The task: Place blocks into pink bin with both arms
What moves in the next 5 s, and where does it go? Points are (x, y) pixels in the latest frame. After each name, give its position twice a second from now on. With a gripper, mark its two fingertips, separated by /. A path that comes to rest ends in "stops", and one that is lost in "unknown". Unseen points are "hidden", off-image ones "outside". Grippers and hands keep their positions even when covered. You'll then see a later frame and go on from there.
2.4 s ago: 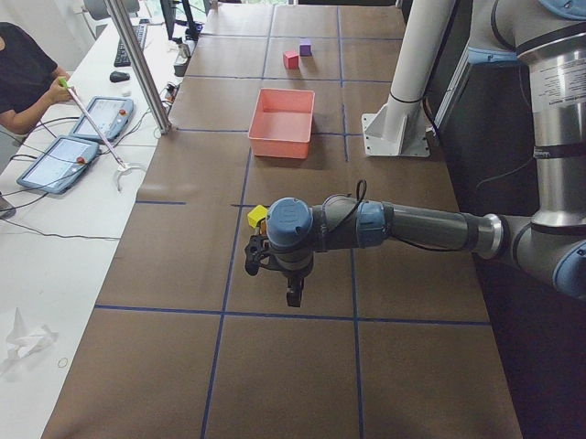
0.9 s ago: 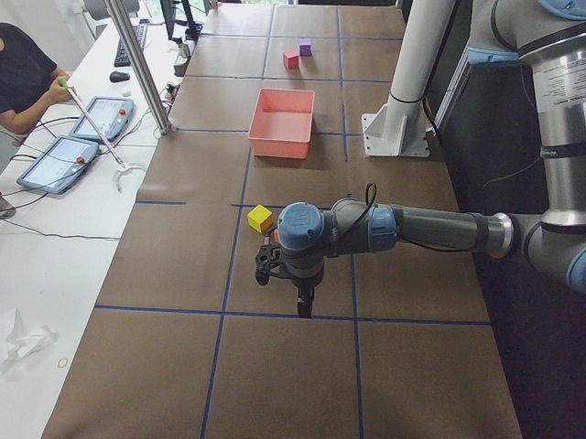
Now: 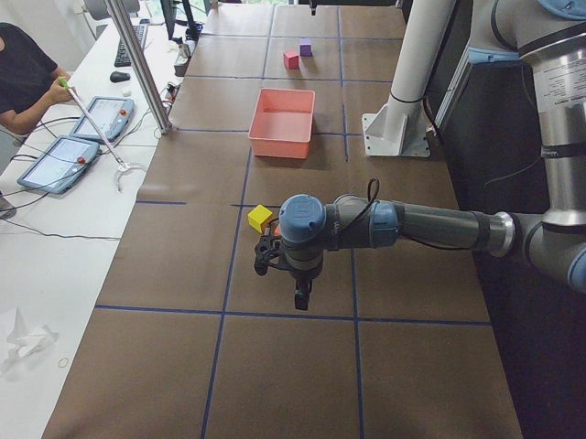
orange block: (287, 233) hidden hidden hidden hidden hidden hidden (287, 233) (287, 233) (285, 215) (282, 192)
purple block: (305, 48) (305, 48) (305, 48) (305, 48) (305, 48) (301, 52) (298, 58) (294, 63) (295, 87) hidden hidden
robot's left gripper: (304, 303)/(308, 270) (299, 292)/(305, 260) (292, 281)/(298, 250) (291, 280)/(297, 248) (291, 279)/(297, 248) (283, 263)/(290, 234) (276, 240)/(287, 216) (276, 235)/(288, 214) (280, 237)/(292, 218) (281, 241)/(293, 224) (283, 231)/(290, 220)
robot's right gripper: (315, 17)/(313, 10) (313, 31)/(312, 23) (310, 44)/(310, 35) (310, 51)/(309, 42) (308, 52)/(308, 43) (305, 48)/(304, 42) (298, 44)/(297, 40) (296, 63)/(297, 59) (297, 90)/(299, 85) (298, 103)/(301, 94) (295, 74)/(297, 65)

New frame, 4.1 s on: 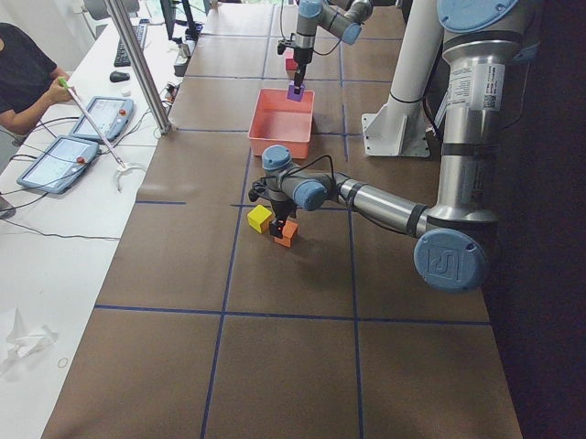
orange block: (287, 233) (284, 211) (282, 188) (281, 167) (284, 150) (288, 132) stops
purple block: (296, 92) hidden hidden hidden hidden (275, 117) stops
red block: (291, 60) (291, 60) (291, 60) (291, 60) hidden hidden hidden (291, 60) (290, 60) (290, 68) (294, 83)
robot's left gripper: (281, 238)/(293, 219) (281, 242)/(293, 225) (283, 224)/(289, 212) (277, 163)/(281, 150) (281, 130)/(282, 118) (287, 127)/(288, 117) (290, 130)/(292, 117) (289, 128)/(291, 110) (287, 144)/(291, 125) (284, 179)/(294, 162) (274, 197)/(285, 180)
robot's right gripper: (298, 94)/(300, 89) (298, 101)/(301, 91) (295, 68)/(297, 59) (295, 49)/(293, 39) (294, 51)/(291, 41) (290, 56)/(288, 46) (291, 62)/(289, 52) (293, 65)/(292, 55) (293, 65)/(291, 58) (289, 64)/(290, 60) (296, 89)/(298, 85)

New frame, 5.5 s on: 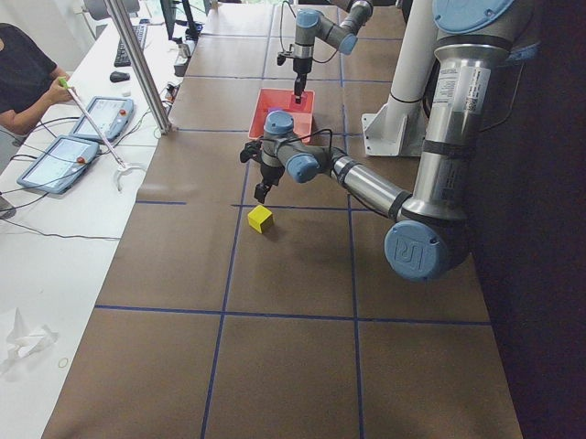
yellow block: (260, 219) (260, 219) (260, 219) (260, 219) (262, 202) (266, 174) (277, 145) (290, 123) (289, 132) (289, 140) (295, 141)
red block: (299, 103) (295, 111) (291, 119) (291, 119) (291, 119) (291, 119) hidden hidden hidden (291, 119) (291, 119)
robot's left gripper: (262, 202)/(275, 186) (253, 214)/(269, 200) (252, 219)/(268, 205) (251, 223)/(267, 209) (254, 225)/(265, 214) (264, 195)/(271, 184) (276, 134)/(278, 122) (294, 129)/(296, 118) (294, 135)/(296, 123) (291, 134)/(294, 116) (294, 121)/(297, 101)
robot's right gripper: (298, 105)/(301, 99) (297, 101)/(301, 93) (295, 84)/(300, 77) (296, 81)/(301, 74) (298, 73)/(302, 66) (298, 50)/(299, 43) (301, 40)/(300, 33) stops

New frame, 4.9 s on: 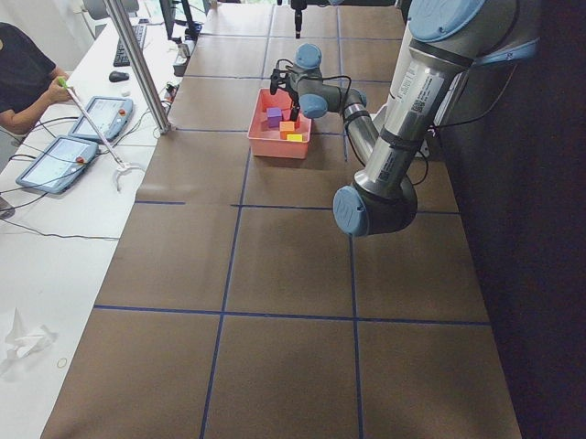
robot's left gripper: (293, 121)/(297, 101) (292, 146)/(297, 124) (281, 209)/(293, 187) (276, 277)/(289, 249) (285, 301)/(291, 269) (282, 314)/(288, 281) (274, 328)/(281, 295) (281, 315)/(285, 282) (282, 313)/(286, 279) stops
robot's right gripper: (300, 40)/(299, 32) (299, 28)/(298, 19) (301, 15)/(298, 8) (303, 7)/outside (306, 5)/outside (305, 5)/outside (305, 6)/outside (306, 8)/(303, 2) (306, 9)/(304, 2) (310, 10)/(309, 4) (312, 9)/(310, 2)

